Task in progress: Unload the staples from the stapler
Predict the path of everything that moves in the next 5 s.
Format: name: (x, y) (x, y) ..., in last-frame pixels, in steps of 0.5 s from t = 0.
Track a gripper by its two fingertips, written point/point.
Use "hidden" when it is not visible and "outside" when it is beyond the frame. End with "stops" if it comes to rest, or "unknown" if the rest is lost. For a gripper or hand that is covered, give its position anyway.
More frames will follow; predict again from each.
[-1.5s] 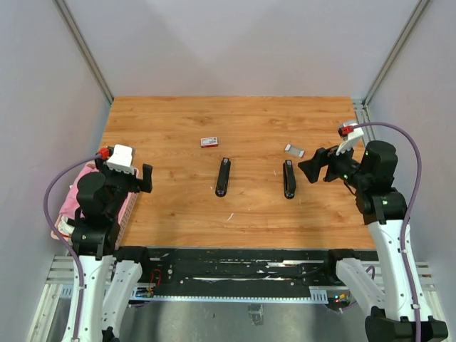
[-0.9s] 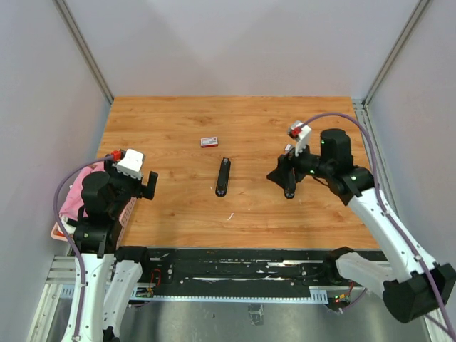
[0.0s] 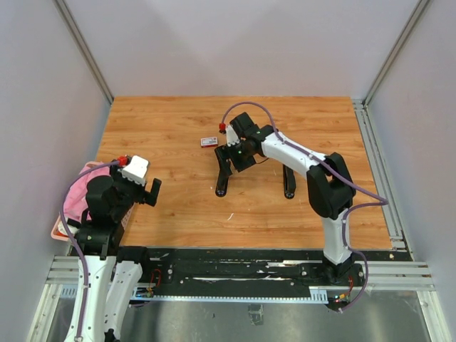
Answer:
black stapler: (223, 177) (223, 177) (223, 177) (224, 175) (228, 173) (229, 172) (229, 175) (227, 183) (218, 193) stops
robot's left gripper: (134, 169)/(160, 181) (134, 170)/(160, 181) (134, 170)/(160, 181) (133, 170)/(159, 181) (133, 170)/(159, 181) (133, 169)/(159, 181) (133, 169)/(159, 181) (139, 168)/(164, 183) (154, 168)/(173, 189) (177, 170)/(188, 193) (209, 169)/(213, 194)
robot's right gripper: (222, 178)/(238, 171) (215, 181)/(232, 174) (214, 191)/(229, 179) (222, 187)/(232, 176) (230, 182)/(241, 172) (228, 179)/(237, 173) (232, 178)/(238, 174) (232, 185)/(236, 180) (226, 197)/(228, 190) (231, 196)/(237, 176) (262, 190)/(272, 169)

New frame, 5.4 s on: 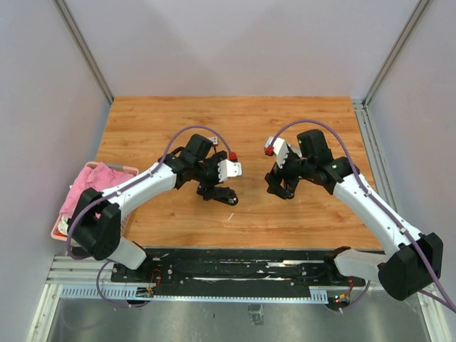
black stapler: (217, 194) (217, 194) (217, 194) (217, 194) (217, 194) (217, 195) (222, 185) (226, 178) stops
robot's left gripper: (221, 172)/(223, 196) (221, 174)/(222, 198) (228, 178)/(228, 201) (233, 185)/(232, 204) (233, 190)/(232, 200) (232, 191)/(232, 197) (236, 177)/(237, 183) (236, 167)/(238, 173) stops
robot's right gripper: (268, 190)/(278, 169) (270, 185)/(283, 164) (271, 186)/(284, 165) (270, 189)/(282, 169) (273, 185)/(285, 165) (273, 185)/(285, 165) (269, 177)/(282, 161) (258, 157)/(270, 154) (253, 162)/(260, 163) (248, 164)/(254, 165) (244, 171)/(249, 171)

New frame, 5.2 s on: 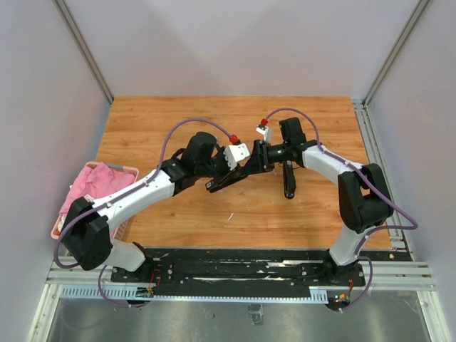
black stapler: (227, 180) (228, 181) (229, 181) (231, 181) (233, 181) (235, 180) (237, 179) (241, 177) (242, 177) stops
robot's left gripper: (237, 168)/(239, 175) (237, 171)/(239, 177) (236, 172)/(239, 178) (236, 167)/(242, 181) (239, 161)/(247, 182) (241, 173)/(243, 180) (240, 171)/(242, 177) (233, 167)/(235, 173) (226, 168)/(228, 174) (211, 165)/(217, 174) (204, 165)/(213, 176)
robot's right gripper: (241, 173)/(245, 173) (239, 176)/(240, 176) (240, 176)/(241, 176) (244, 176)/(244, 176) (244, 176)/(245, 176) (244, 176)/(245, 176) (246, 175)/(247, 175) (251, 172)/(252, 172) stops

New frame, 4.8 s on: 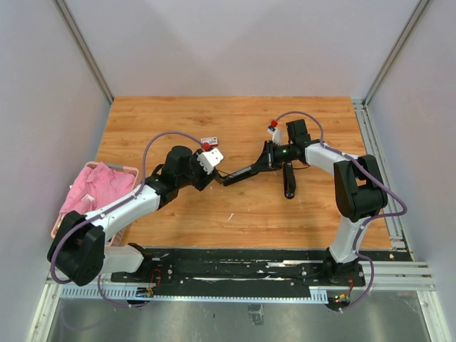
black stapler: (242, 174) (241, 173) (240, 174) (239, 175) (239, 176) (238, 176) (238, 176) (238, 176) (232, 175) (220, 178) (220, 179)
robot's left gripper: (204, 165)/(213, 176) (202, 168)/(209, 177) (222, 146)/(233, 165) (245, 164)/(252, 182) (248, 167)/(251, 173) (241, 168)/(244, 175) (232, 167)/(235, 173) (221, 165)/(226, 171) (195, 159)/(207, 169) (181, 161)/(197, 174) (198, 171)/(209, 191)

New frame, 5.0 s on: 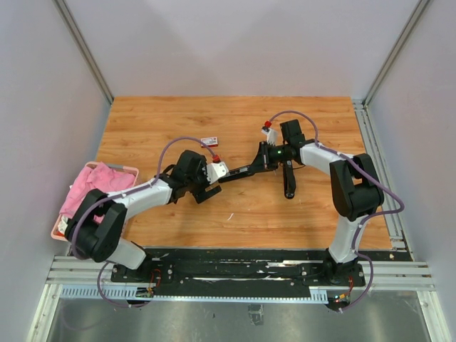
black stapler: (220, 179) (220, 179) (219, 180) (218, 180) (218, 180) (217, 180) (217, 180) (218, 183) (221, 186) (224, 190) (225, 191)
robot's left gripper: (199, 173)/(209, 192) (205, 176)/(210, 190) (205, 178)/(207, 184) (205, 179)/(207, 185) (205, 180)/(207, 185) (202, 176)/(209, 191) (203, 178)/(209, 191) (207, 184)/(209, 188) (213, 189)/(215, 193) (216, 193)/(218, 197) (217, 195)/(219, 198)
robot's right gripper: (249, 172)/(250, 172) (249, 172)/(250, 172) (250, 174)/(251, 175) (254, 176)/(257, 177) (255, 176)/(260, 177) (256, 168)/(262, 167) (260, 171)/(265, 162) (255, 182)/(256, 169) (252, 192)/(250, 177) (244, 199)/(240, 184) (240, 201)/(236, 187)

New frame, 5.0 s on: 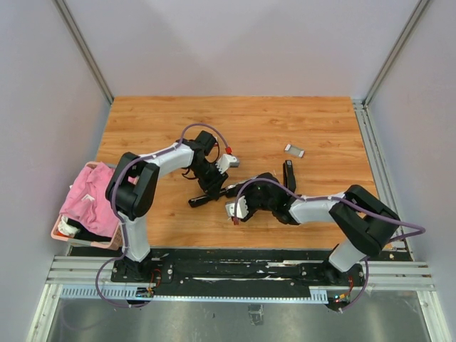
black stapler: (225, 191) (226, 193) (226, 193) (225, 192) (224, 203) (223, 206) (233, 200) (237, 197) (239, 197) (235, 186) (228, 171)
robot's left gripper: (217, 195)/(219, 199) (218, 197)/(219, 200) (217, 196)/(219, 199) (212, 189)/(218, 198) (191, 169)/(201, 180) (176, 177)/(188, 189) (179, 180)/(191, 191) (178, 177)/(191, 189) (177, 177)/(190, 188) (174, 173)/(189, 185) (169, 156)/(186, 168)
robot's right gripper: (239, 201)/(235, 186) (233, 196)/(230, 183) (233, 195)/(231, 187) (232, 195)/(231, 188) (232, 203)/(230, 195) (227, 206)/(225, 199) (225, 206)/(224, 199) (224, 201)/(224, 196) (224, 200)/(224, 195) (227, 206)/(225, 199) (235, 197)/(231, 189)

